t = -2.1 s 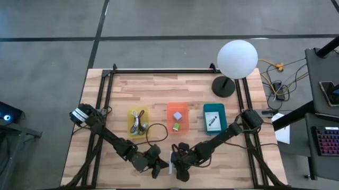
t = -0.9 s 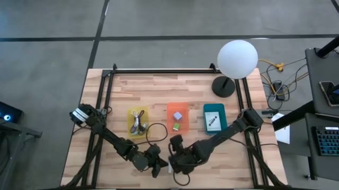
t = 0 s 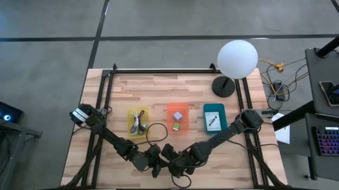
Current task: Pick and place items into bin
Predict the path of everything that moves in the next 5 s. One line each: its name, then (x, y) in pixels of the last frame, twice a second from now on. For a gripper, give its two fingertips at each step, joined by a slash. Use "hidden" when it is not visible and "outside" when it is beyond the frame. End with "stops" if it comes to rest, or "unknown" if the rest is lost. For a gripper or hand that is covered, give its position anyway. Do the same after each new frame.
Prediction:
small white box: (171, 163) (172, 165) (173, 165) (175, 161) (178, 158) (200, 136) (218, 119) (215, 117) (214, 120) (214, 122) (215, 122)
robot's left gripper: (168, 165)/(168, 165) (169, 164)/(169, 164) (169, 162)/(169, 162) (170, 163)/(170, 163) (167, 163)/(167, 163) (163, 165)/(163, 165) (163, 163)/(163, 163) (164, 162)/(164, 162) (164, 161)/(164, 161) (166, 160)/(166, 160) (171, 127)/(171, 127)
robot's right gripper: (173, 162)/(168, 158) (171, 165)/(166, 162) (173, 165)/(169, 161) (178, 165)/(174, 160) (181, 160)/(181, 159) (205, 142)/(206, 141) (220, 124)/(221, 124) (211, 121)/(212, 121) (211, 123)/(215, 123) (214, 121)/(220, 118) (199, 139)/(200, 134)

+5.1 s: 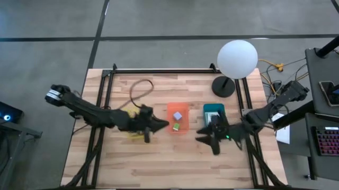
robot's left gripper: (169, 124)/(169, 124) (143, 98)/(143, 98) (131, 101)/(131, 101) (125, 106)/(125, 106) (129, 112)/(129, 112) (128, 108)/(128, 108) (127, 96)/(127, 96) (127, 94)/(127, 94) (131, 96)/(131, 96) (133, 97)/(133, 97) (135, 98)/(135, 98)
robot's right gripper: (196, 139)/(197, 133) (209, 99)/(211, 95) (226, 95)/(229, 92) (222, 102)/(223, 96) (220, 106)/(220, 102) (219, 106)/(220, 101) (218, 101)/(218, 97) (218, 98)/(219, 94) stops

